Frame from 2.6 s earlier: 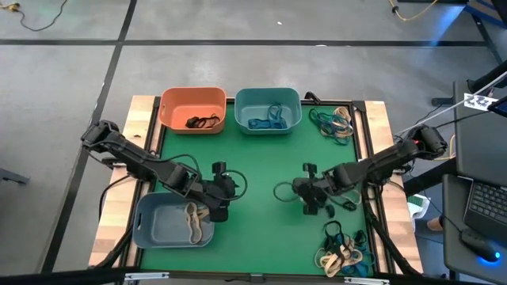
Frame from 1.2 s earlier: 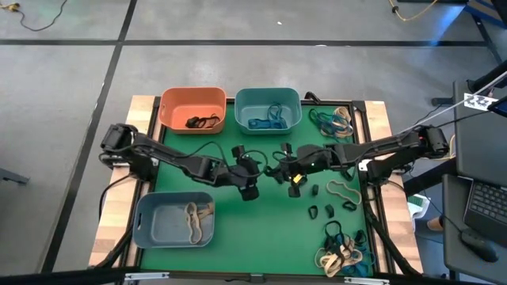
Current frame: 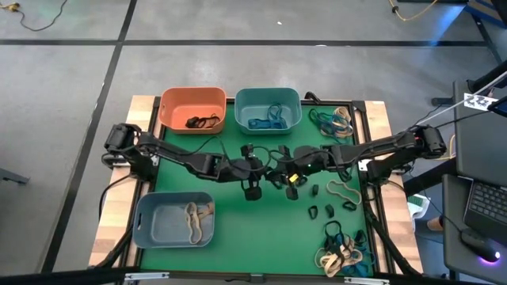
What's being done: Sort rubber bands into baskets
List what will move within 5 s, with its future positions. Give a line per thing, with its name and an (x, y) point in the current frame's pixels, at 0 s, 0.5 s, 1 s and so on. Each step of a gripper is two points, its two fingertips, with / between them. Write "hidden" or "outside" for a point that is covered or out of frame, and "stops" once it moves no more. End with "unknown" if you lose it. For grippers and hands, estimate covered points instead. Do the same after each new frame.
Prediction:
robot's left gripper: (270, 170)/(270, 170) (270, 167)/(271, 173) (272, 170)/(272, 171) (261, 160)/(261, 160) (232, 119)/(232, 119) (211, 94)/(211, 94) (200, 92)/(200, 93) (199, 96)/(199, 96) (201, 110)/(201, 110) stops
robot's right gripper: (266, 180)/(266, 178) (267, 189)/(264, 178) (266, 189)/(264, 178) (285, 186)/(284, 175) (289, 183)/(289, 173) stops

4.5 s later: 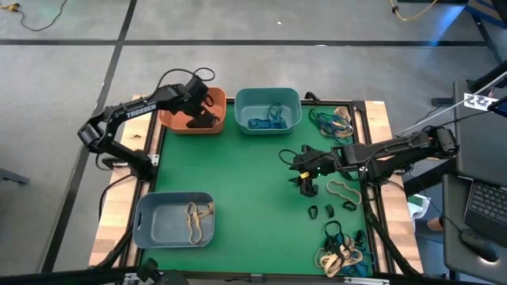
small black rubber band: hidden hidden hidden hidden hidden hidden hidden (292, 180) (282, 178) stops
robot's left gripper: (200, 111)/(200, 112) (199, 112)/(200, 112) (189, 110)/(194, 115) (197, 109)/(201, 114) (228, 126)/(231, 133) (246, 150)/(247, 158) (260, 167)/(261, 174) (273, 179)/(274, 186) (277, 178)/(277, 186) (277, 174)/(278, 182) (278, 178)/(278, 178)
robot's right gripper: (289, 180)/(290, 170) (289, 180)/(290, 170) (289, 180)/(290, 170) (289, 180)/(290, 170) (290, 179)/(291, 169) (305, 185)/(305, 175) (303, 185)/(304, 177) (298, 179)/(298, 178) (285, 174)/(285, 174) stops

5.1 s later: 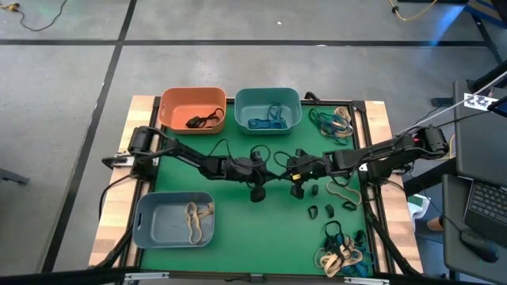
robot's left gripper: (276, 177)/(276, 178) (254, 158)/(255, 158) (213, 116)/(214, 116) (202, 113)/(204, 115) (201, 116)/(207, 121) (215, 119)/(220, 125) (225, 129)/(229, 136) (228, 132)/(230, 139) stops
robot's right gripper: (282, 177)/(282, 176) (299, 183)/(301, 175) (300, 179)/(302, 171) (299, 179)/(301, 172) (299, 179)/(301, 172) (298, 168)/(300, 160) (317, 147)/(323, 141) (329, 142)/(336, 137) (333, 139)/(339, 135) (335, 141)/(336, 141) (327, 133)/(328, 132)

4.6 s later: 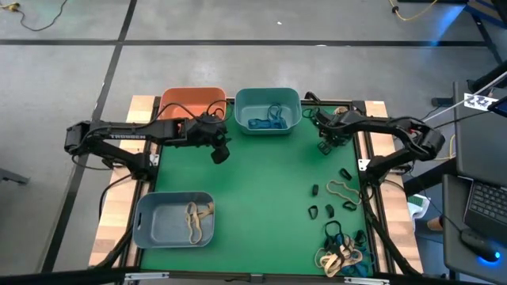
blue rubber band: (322, 120) (317, 119) (310, 112) (303, 104) (296, 106) (288, 110) (280, 114) stops
black rubber band loop: (315, 118) (312, 118) (311, 126) (310, 133) hidden hidden hidden hidden hidden hidden (290, 157)
robot's left gripper: (228, 133)/(231, 140) (228, 133)/(232, 140) (229, 133)/(232, 139) (229, 133)/(232, 139) (231, 132)/(234, 139) (232, 135)/(235, 141) (232, 136)/(235, 143) (232, 136)/(235, 142) (232, 136)/(235, 142) (232, 136)/(235, 143) (239, 146)/(241, 154)
robot's right gripper: (335, 141)/(335, 140) (324, 131)/(325, 131) (313, 120)/(313, 120) (300, 100)/(301, 100) (287, 100)/(288, 100) (293, 116)/(300, 106) (305, 138)/(311, 126) (309, 147)/(313, 138) (309, 144)/(312, 139) (309, 148)/(309, 148) (291, 158)/(291, 157)

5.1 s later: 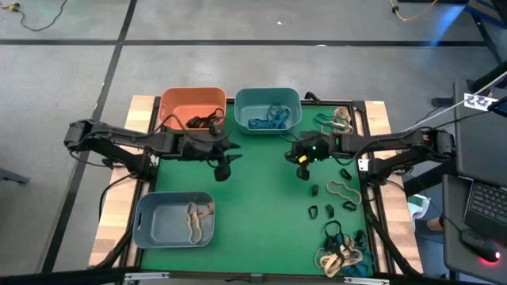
black rubber band loop: (290, 157) (280, 163) (277, 168) (276, 173) (276, 173) (275, 172) (275, 172) (264, 169) (242, 146) hidden hidden
robot's left gripper: (240, 148)/(242, 156) (248, 154)/(249, 161) (264, 161)/(264, 169) (278, 170)/(278, 178) (278, 173)/(278, 181) (279, 167)/(278, 175) (278, 172)/(278, 172) (266, 166)/(266, 167) (238, 131)/(238, 132) (215, 105)/(216, 106) (198, 105)/(201, 107)
robot's right gripper: (287, 160)/(287, 159) (275, 167)/(274, 167) (272, 174)/(272, 174) (272, 175)/(271, 174) (270, 165)/(270, 164) (270, 168)/(270, 167) (270, 167)/(270, 166) (288, 175)/(287, 166) stops

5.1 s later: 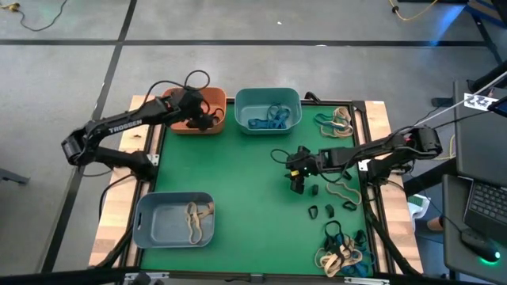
small black rubber band: (315, 190) (315, 190) (315, 190) (315, 190) hidden hidden hidden hidden (278, 172) (275, 172) (273, 172)
robot's left gripper: (197, 106)/(201, 109) (190, 111)/(196, 116) (224, 132)/(227, 139) (242, 155)/(243, 162) (249, 161)/(250, 169) (250, 162)/(250, 169) (251, 162)/(251, 169) (261, 167)/(261, 174) (274, 171)/(274, 179) (276, 169)/(276, 178) (275, 174)/(275, 175)
robot's right gripper: (285, 176)/(287, 169) (285, 176)/(287, 169) (285, 179)/(286, 172) (307, 188)/(308, 181) (317, 195)/(318, 188) (316, 193)/(318, 185) (314, 189)/(314, 188) (292, 176)/(292, 176) (283, 174)/(283, 173) (278, 175)/(278, 175) (277, 175)/(277, 175)

